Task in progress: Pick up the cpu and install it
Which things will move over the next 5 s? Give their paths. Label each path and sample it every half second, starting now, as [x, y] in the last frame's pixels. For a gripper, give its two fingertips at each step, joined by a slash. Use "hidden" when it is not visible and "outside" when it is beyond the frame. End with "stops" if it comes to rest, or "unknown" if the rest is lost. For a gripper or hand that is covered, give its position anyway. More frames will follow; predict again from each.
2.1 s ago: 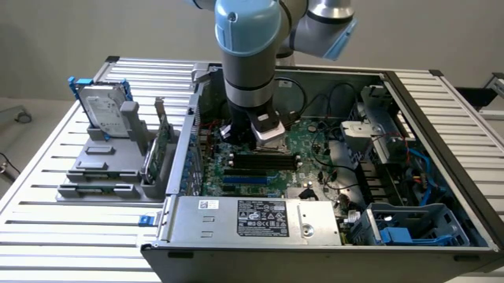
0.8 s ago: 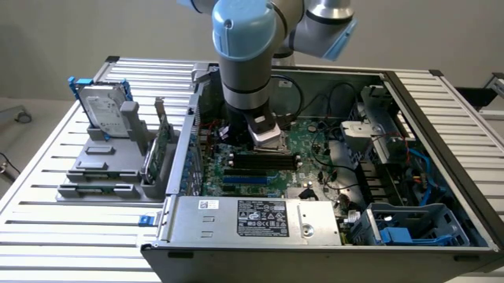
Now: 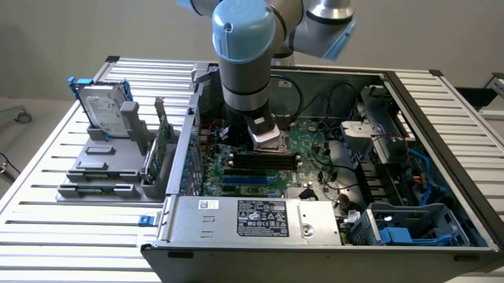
gripper: [250, 148]/[250, 148] [250, 148]/[250, 148] [249, 149]/[250, 149] [249, 149]/[249, 149] [248, 149]/[248, 149] [248, 149]/[248, 149] [248, 148]/[248, 148] [248, 144]/[248, 144] [248, 144]/[248, 143] [248, 138]/[248, 138] [248, 134]/[249, 134]

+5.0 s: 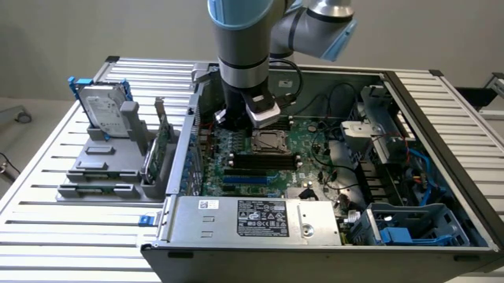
gripper: [248, 134]/[249, 134] [249, 136]/[249, 136] [251, 135]/[251, 135] [252, 136]/[252, 136] [254, 137]/[254, 137] [255, 139]/[255, 139] [254, 141]/[255, 141] [253, 144]/[254, 144] [251, 146]/[252, 146] stops

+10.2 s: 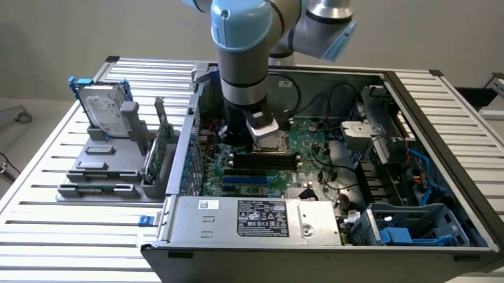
gripper: [249, 150]/[249, 150] [249, 145]/[250, 145] [250, 138]/[250, 138] [251, 130]/[251, 130] [250, 128]/[250, 128] stops

